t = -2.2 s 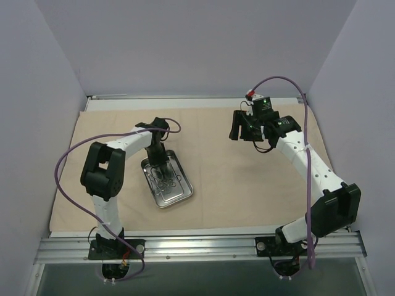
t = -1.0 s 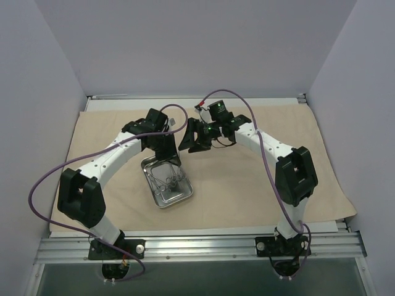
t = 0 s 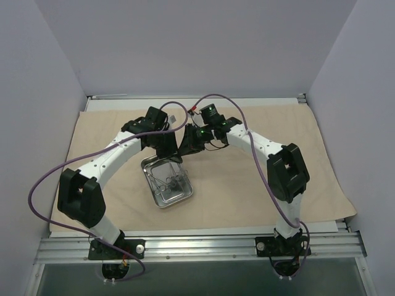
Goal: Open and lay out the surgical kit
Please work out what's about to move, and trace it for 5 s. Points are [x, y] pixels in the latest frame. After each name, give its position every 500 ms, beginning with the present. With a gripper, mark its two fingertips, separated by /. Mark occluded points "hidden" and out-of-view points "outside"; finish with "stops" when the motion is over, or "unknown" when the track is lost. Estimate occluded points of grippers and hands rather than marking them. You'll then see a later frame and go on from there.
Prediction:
small steel forceps: [181, 167] [189, 162] [207, 160] stops
robot's left gripper: [181, 161]/[182, 161] [174, 157]/[184, 154] [163, 161]/[171, 157] [163, 166]/[171, 163] [163, 165]/[171, 162] [162, 167]/[171, 165] [164, 170]/[172, 168] [169, 169]/[169, 169] [168, 164]/[168, 164] [167, 178]/[170, 178] [170, 182]/[173, 181]
robot's right gripper: [177, 156]/[178, 156] [185, 151]/[185, 151] [204, 150]/[204, 151] [205, 151]/[206, 151] [206, 146]/[212, 147] [225, 121]/[236, 122] [229, 128]/[241, 130] [230, 126]/[242, 127] [206, 134]/[216, 134] [203, 141]/[212, 141] [206, 142]/[215, 143]

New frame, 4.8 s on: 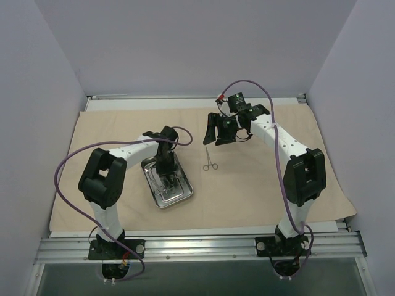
steel surgical scissors: [156, 183] [156, 183] [156, 183] [157, 184] [158, 184] [161, 183] [164, 184] [165, 184] [165, 185] [165, 188] [165, 191]
slender steel forceps: [165, 184] [165, 184] [165, 184] [165, 184] [165, 184] [164, 182] [166, 177] [168, 175] [173, 175] [169, 176] [168, 178]
robot's left gripper: [170, 181]/[173, 181] [169, 181]/[172, 181] [163, 184]/[169, 183] [160, 187]/[166, 186] [164, 188]/[167, 187] [164, 184]/[164, 184] [166, 176]/[166, 176] [168, 169]/[168, 169] [169, 166]/[169, 166] [165, 168]/[172, 167] [166, 182]/[171, 181]
robot's right gripper: [205, 144]/[215, 144] [207, 142]/[217, 143] [207, 142]/[216, 143] [207, 143]/[216, 144] [207, 143]/[216, 144] [206, 143]/[216, 144] [197, 145]/[206, 146] [173, 151]/[182, 156] [176, 155]/[185, 164] [187, 149]/[196, 156] [215, 137]/[224, 145]

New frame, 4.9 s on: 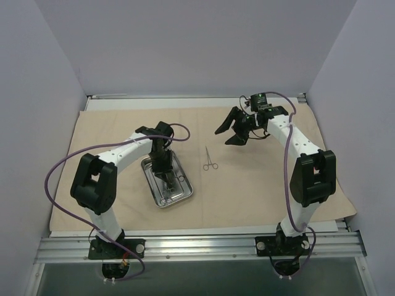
steel surgical scissors: [165, 191] [164, 191] [163, 191] [163, 188] [164, 183] [164, 181] stops
robot's left gripper: [167, 182]/[171, 181] [162, 186]/[170, 185] [163, 187]/[168, 187] [163, 186]/[166, 186] [165, 171]/[167, 170] [164, 177]/[167, 176] [165, 173]/[169, 173] [163, 173]/[168, 172] [156, 169]/[163, 168] [154, 168]/[162, 166] [157, 175]/[165, 173]
robot's right gripper: [216, 135]/[224, 143] [215, 141]/[223, 149] [216, 141]/[224, 149] [217, 141]/[225, 149] [212, 139]/[221, 145] [211, 144]/[221, 150] [211, 145]/[220, 151] stops

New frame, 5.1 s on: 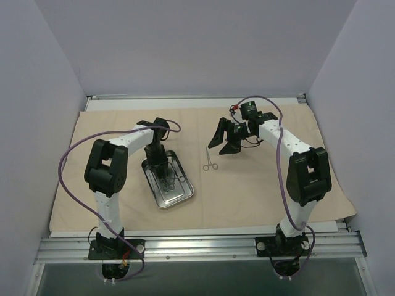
steel surgical scissors: [165, 180] [163, 180] [167, 168] [184, 150] [188, 147] [190, 143] [191, 140] [204, 137] [217, 145] [224, 157] [224, 157]
robot's left gripper: [158, 175]/[165, 173] [160, 174]/[162, 173] [168, 157]/[169, 156] [183, 143]/[184, 142] [187, 139]/[188, 138] [189, 134]/[190, 133] [189, 132]/[191, 130] [169, 138]/[175, 132] [168, 156]/[176, 152] [169, 162]/[176, 159] [168, 165]/[176, 162]
robot's right gripper: [210, 148]/[219, 153] [210, 148]/[219, 153] [196, 142]/[204, 146] [186, 143]/[190, 145] [187, 144]/[189, 146] [187, 145]/[188, 147] [187, 143]/[187, 144] [195, 128]/[196, 128] [221, 155]/[222, 155] [223, 159]/[224, 159] [222, 160]/[224, 160]

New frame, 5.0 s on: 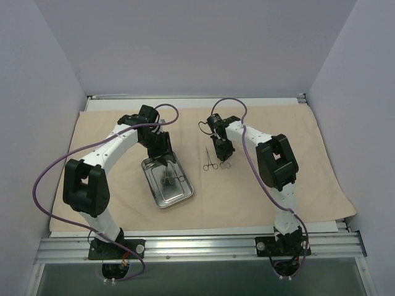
slender steel forceps: [167, 173] [167, 173] [167, 173] [167, 173] [167, 173] [166, 173] [168, 166] [172, 156] [177, 152] [181, 146] [183, 141]
robot's left gripper: [168, 165]/[176, 162] [165, 168]/[175, 166] [160, 166]/[168, 165] [162, 172]/[170, 171] [166, 175]/[168, 174] [167, 174]/[167, 174] [169, 166]/[169, 166] [174, 156]/[174, 156] [178, 153]/[178, 153] [181, 146]/[181, 146] [183, 140]/[183, 140]
robot's right gripper: [222, 160]/[224, 160] [220, 160]/[225, 158] [222, 141]/[229, 140] [230, 145]/[237, 145] [229, 145]/[236, 145] [222, 143]/[229, 143] [198, 143]/[205, 144] [182, 139]/[188, 143] [177, 137]/[181, 141] [175, 137]/[179, 141] [175, 138]/[176, 138]

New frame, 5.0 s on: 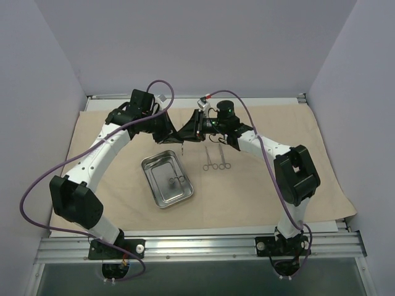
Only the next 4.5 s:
slender steel forceps: [183, 141] [197, 143] [223, 148] [235, 153] [236, 154] stops
robot's left gripper: [183, 140]/[183, 140] [173, 140]/[179, 136] [164, 150]/[171, 147] [165, 154]/[172, 151] [166, 155]/[173, 152] [165, 157]/[173, 154] [168, 163]/[177, 161] [169, 169]/[177, 167] [168, 174]/[177, 172] [172, 174]/[175, 173]
robot's right gripper: [175, 138]/[177, 139] [184, 142]/[185, 142] [222, 147]/[223, 147] [235, 151]/[236, 150] [235, 152]/[236, 152] [234, 153]/[237, 152] [232, 148]/[237, 147] [239, 135]/[245, 134] [242, 143]/[248, 143] [242, 143]/[247, 143]

